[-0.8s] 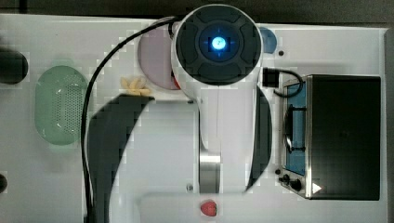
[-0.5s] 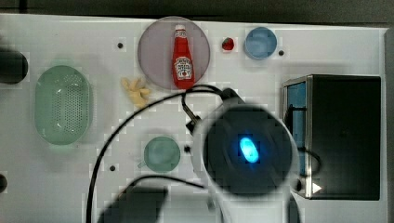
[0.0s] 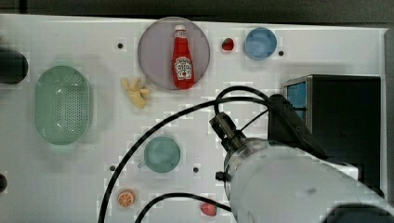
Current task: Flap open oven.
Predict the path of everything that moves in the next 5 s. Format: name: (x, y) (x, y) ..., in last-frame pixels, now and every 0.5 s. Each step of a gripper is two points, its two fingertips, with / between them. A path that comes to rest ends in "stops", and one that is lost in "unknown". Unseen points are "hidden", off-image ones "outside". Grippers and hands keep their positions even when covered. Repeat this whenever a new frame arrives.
blue oven door with black handle: (295, 128) (295, 128) (295, 128) (295, 128) (295, 128) (295, 128) (295, 128) (294, 128) (284, 128) (273, 127) (264, 127)
gripper: (252, 169)/(225, 130) (237, 153)/(227, 140) (256, 164)/(245, 155) (298, 149)/(284, 145) (320, 141)/(308, 139) (305, 140)/(295, 139) (307, 137)/(296, 135) (304, 136)/(294, 135) (290, 130)/(280, 130) (261, 127)/(252, 128) (243, 129)/(235, 130)

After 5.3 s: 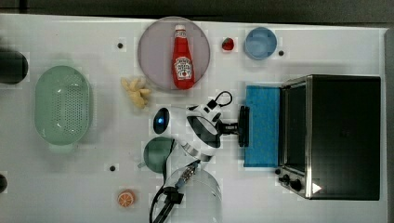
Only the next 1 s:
gripper: (238, 131)/(231, 131) (232, 124)/(225, 122) (215, 95)/(207, 88)

